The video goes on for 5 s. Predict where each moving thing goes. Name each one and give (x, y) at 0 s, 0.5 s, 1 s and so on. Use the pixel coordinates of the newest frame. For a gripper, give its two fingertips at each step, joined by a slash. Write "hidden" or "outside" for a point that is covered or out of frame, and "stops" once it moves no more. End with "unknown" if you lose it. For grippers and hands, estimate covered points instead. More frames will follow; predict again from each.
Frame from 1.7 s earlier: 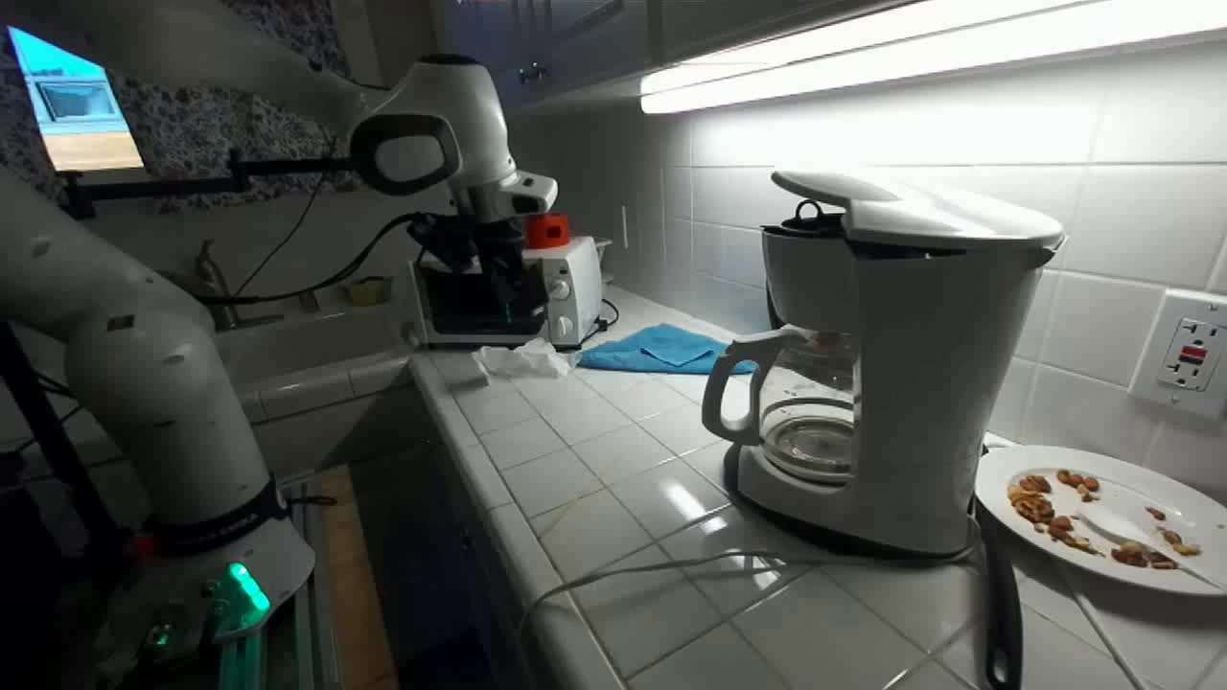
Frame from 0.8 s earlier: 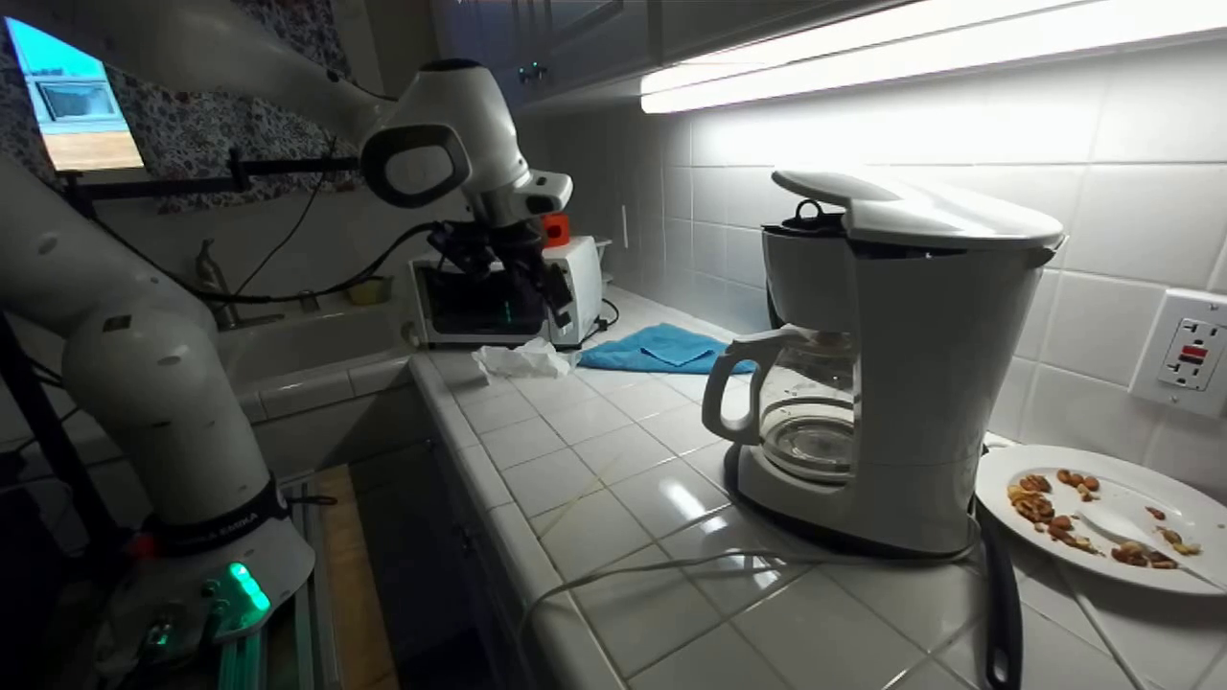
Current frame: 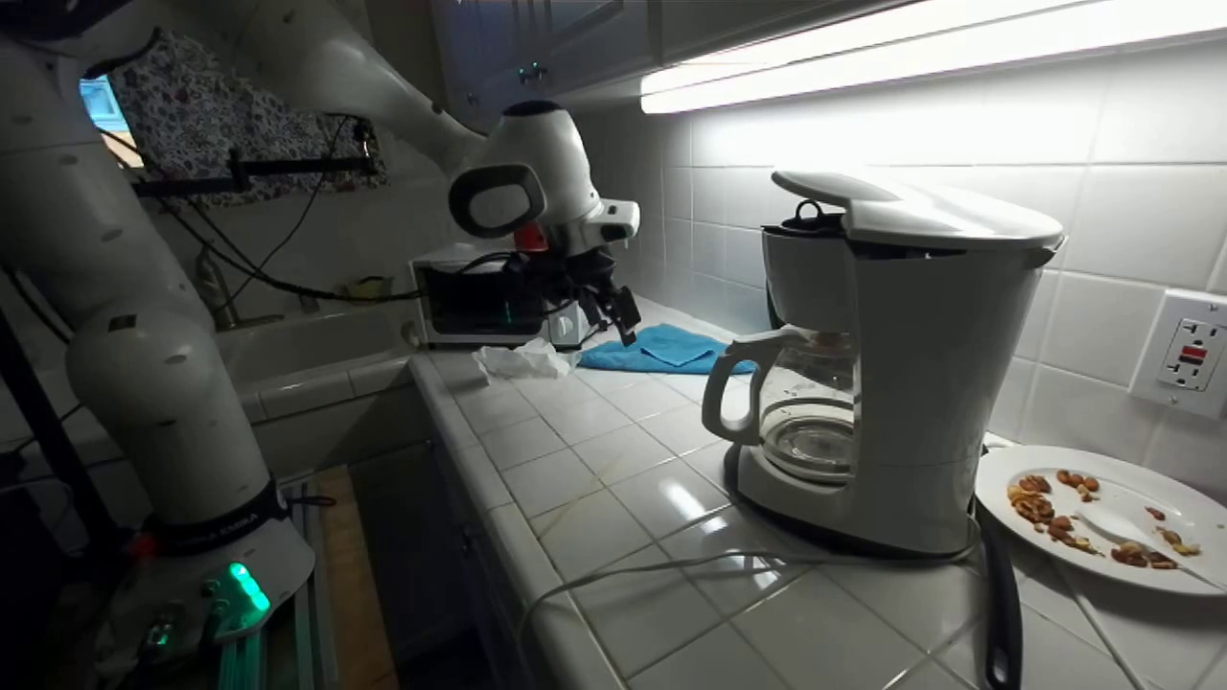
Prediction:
gripper: (628, 343)/(596, 324) (658, 343)/(629, 324) (664, 348)/(637, 328) (670, 373)/(654, 347) (679, 362)/(662, 337) (684, 367)/(668, 342) (689, 363)/(681, 349) (689, 360)/(683, 351) (696, 362)/(692, 356) (700, 362)/(694, 354) (697, 351)/(696, 350)

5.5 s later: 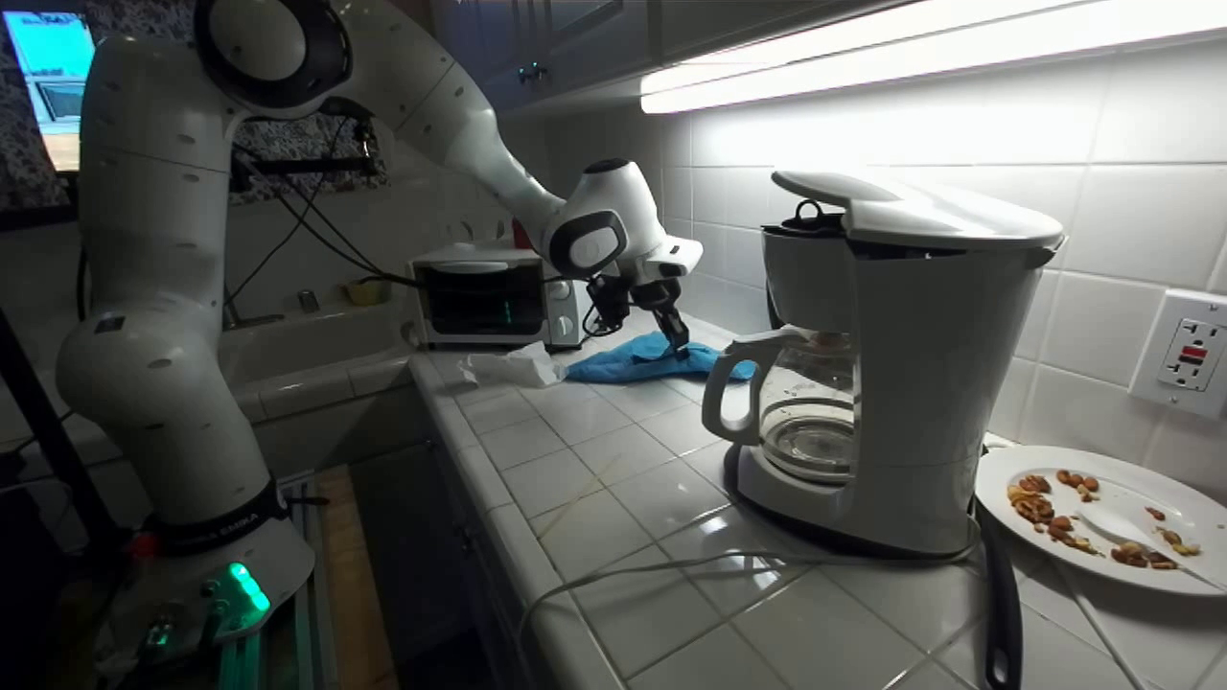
blue towel: (656, 360) (645, 364) (643, 366) (642, 366) (641, 365) (639, 370) (633, 385) (627, 398) (618, 411) stops
crumpled white tissue: (510, 368) (497, 366) (495, 366) (495, 366) (495, 366) (495, 366) (489, 367) (480, 372) stops
gripper: (684, 356)/(683, 354) (665, 378)/(663, 374) (662, 378)/(656, 367) (659, 365)/(658, 363) (648, 373)/(647, 372) (629, 395)/(629, 394) (594, 428)/(595, 426) (583, 452)/(583, 450) (589, 472)/(589, 470) (598, 466)/(601, 456) (593, 409)/(599, 384)

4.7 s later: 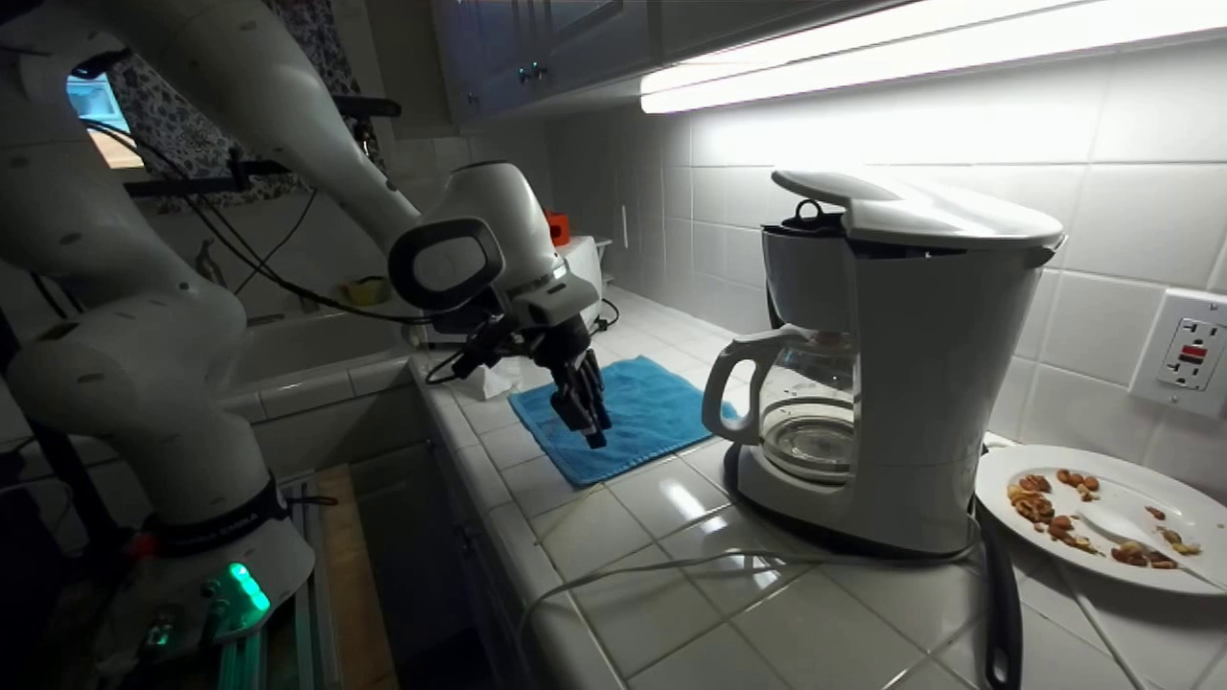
gripper: (600, 445)/(605, 429) (589, 402)/(595, 372) (573, 379)/(575, 346) (543, 380)/(542, 348) (535, 394)/(533, 363) (523, 399)/(523, 368) (518, 407)/(518, 377) (520, 405)/(520, 388) (521, 399)/(521, 397) (534, 403)/(534, 389) (555, 415)/(554, 384)

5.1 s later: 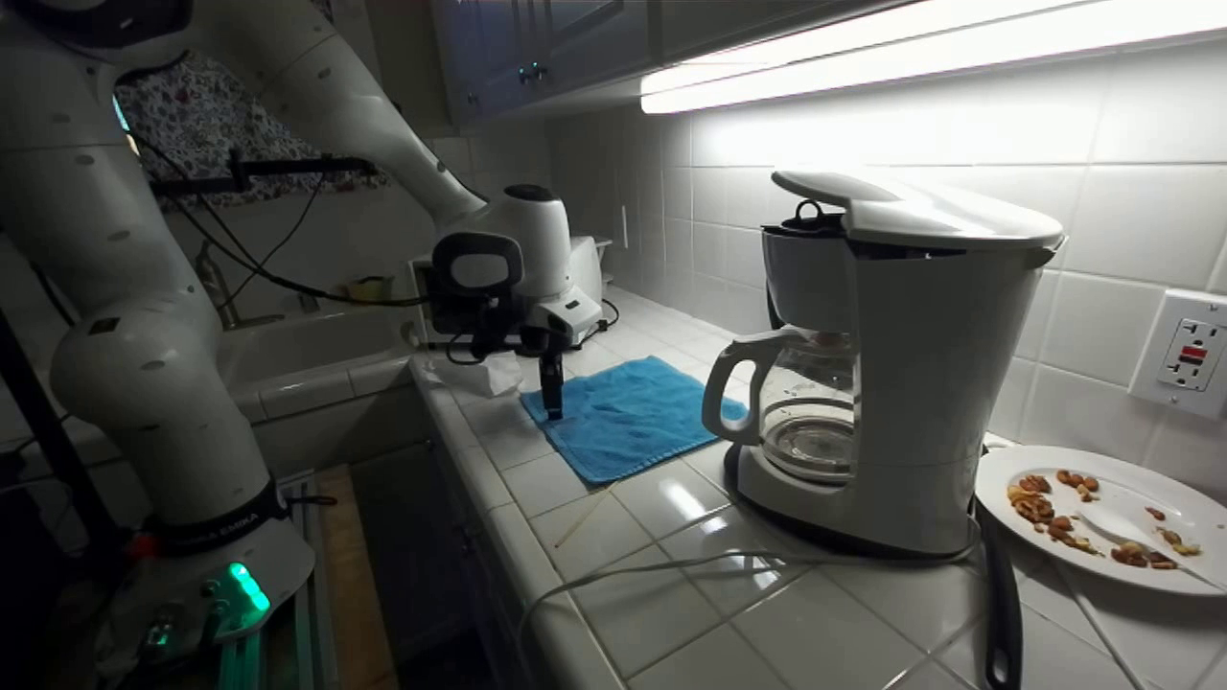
gripper: (556, 418)/(555, 386) (560, 418)/(559, 386) (549, 400)/(546, 370) (530, 404)/(527, 374) (527, 408)/(525, 388) (527, 402)/(527, 398) (531, 401)/(530, 390) (536, 401)/(532, 378) (536, 398)/(534, 388) (537, 392)/(537, 391) (564, 385)/(564, 384)

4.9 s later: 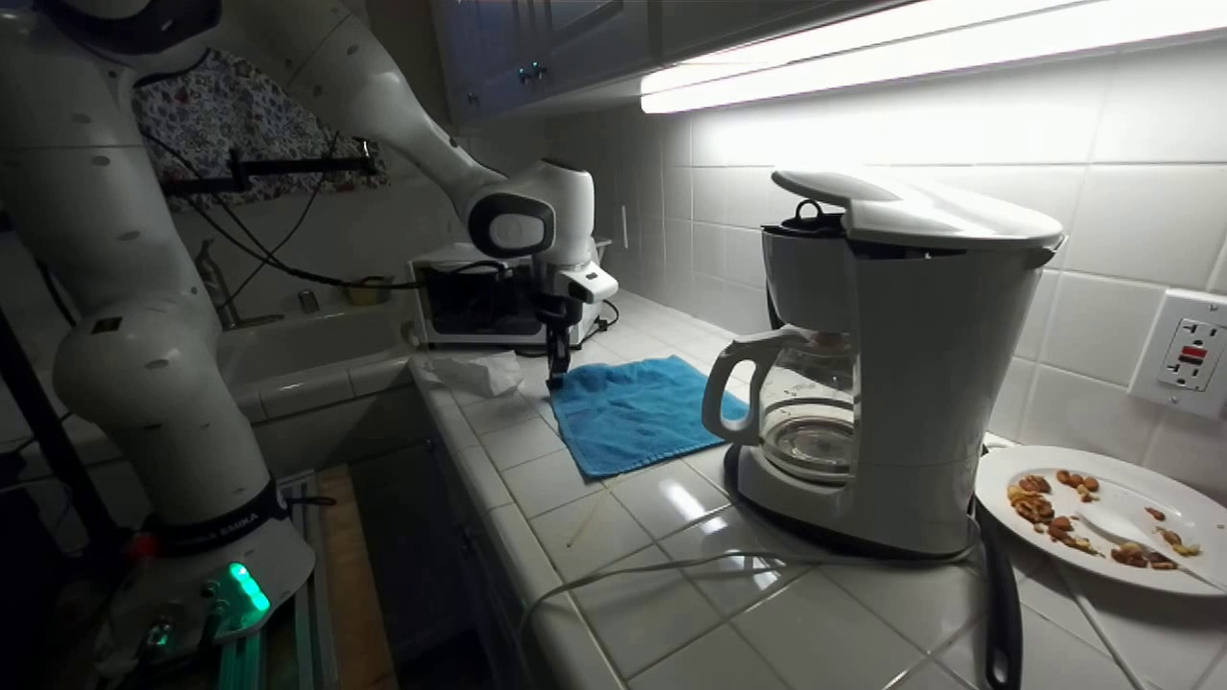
blue towel: (640, 414) (658, 417) (668, 421) (679, 425) (688, 426) (695, 427) (701, 425) (706, 424) (706, 424) (706, 424) (695, 420)
thin wooden skewer: (594, 504) (617, 506) (627, 509) (637, 511) stops
gripper: (555, 387)/(555, 386) (584, 381)/(583, 379) (614, 389)/(614, 388) (638, 387)/(638, 386) (659, 381)/(659, 380) (682, 393)/(682, 392) (705, 399)/(705, 398) (720, 385)/(720, 376) (711, 359)/(707, 341) (696, 389)/(692, 371) (687, 406)/(686, 399)

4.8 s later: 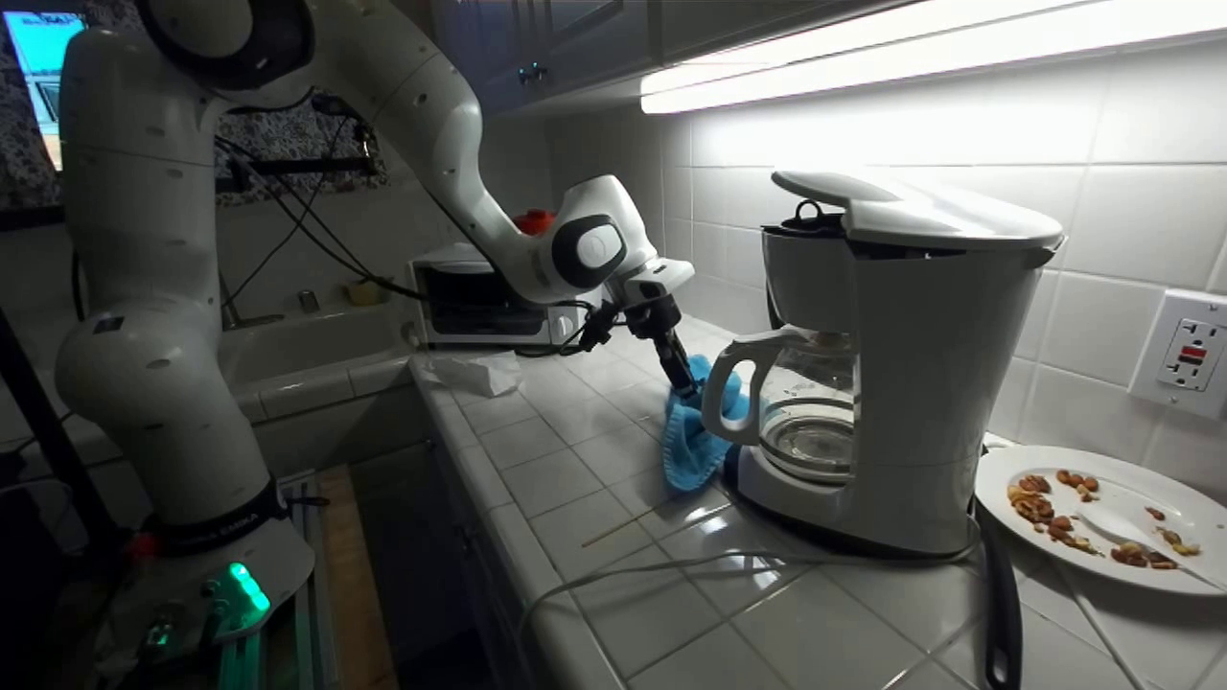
blue towel: (706, 424) (679, 414) (649, 410) (631, 412) stops
gripper: (694, 402)/(692, 390) (670, 397)/(669, 395) (624, 390)/(624, 389) (598, 389)/(598, 385) (601, 391)/(601, 374) (623, 394)/(624, 368) (644, 395)/(643, 368) (655, 391)/(654, 377) (671, 397)/(672, 377) (650, 374)/(650, 347) (616, 353)/(613, 325)

